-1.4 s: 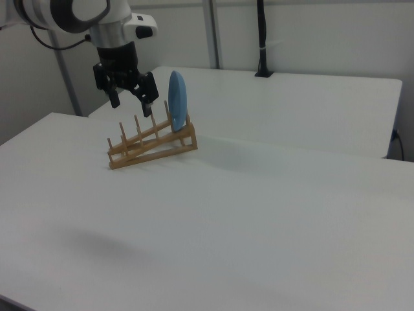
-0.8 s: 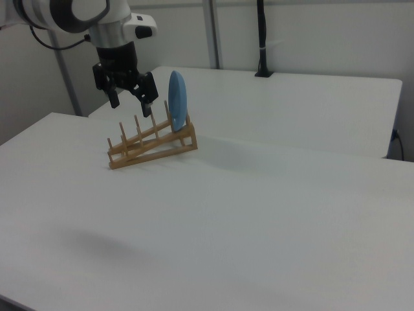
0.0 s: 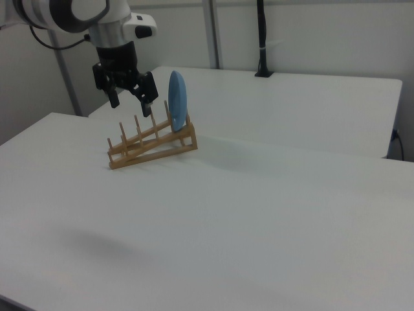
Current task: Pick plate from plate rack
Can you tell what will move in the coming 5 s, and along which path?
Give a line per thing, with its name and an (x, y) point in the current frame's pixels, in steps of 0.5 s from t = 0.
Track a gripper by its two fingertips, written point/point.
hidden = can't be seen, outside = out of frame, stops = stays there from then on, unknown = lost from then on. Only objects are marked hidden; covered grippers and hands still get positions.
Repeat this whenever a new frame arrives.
blue plate: (178, 102) (178, 102) (178, 102) (178, 102) (178, 102) (178, 102) (178, 102) (174, 95) (169, 87) (159, 109) (148, 135)
wooden plate rack: (153, 141) (153, 141) (153, 141) (153, 141) (153, 141) (153, 141) (153, 141) (150, 139) (145, 138) stops
black gripper: (116, 106)/(147, 115) (119, 111)/(154, 117) (123, 117)/(160, 119) (148, 98)/(181, 102) (173, 79)/(201, 86) (173, 84)/(195, 90) (172, 88)/(189, 93) (176, 88)/(186, 92) (180, 86)/(185, 89) (177, 106)/(180, 108) (172, 129)/(175, 130)

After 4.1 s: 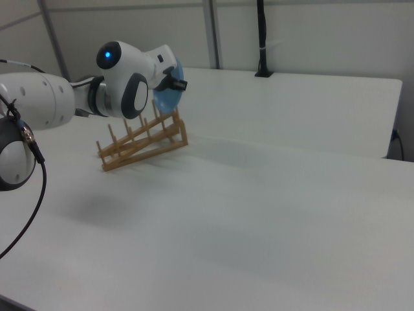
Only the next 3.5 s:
blue plate: (168, 86) (158, 112) (147, 139) (141, 167) (152, 200) (156, 214) stops
black gripper: (181, 86)/(184, 88) (176, 109)/(180, 111) (171, 132)/(175, 133) (170, 158)/(173, 159) (181, 196)/(184, 197) (168, 191)/(177, 194) (140, 158)/(157, 164) (111, 125)/(137, 133)

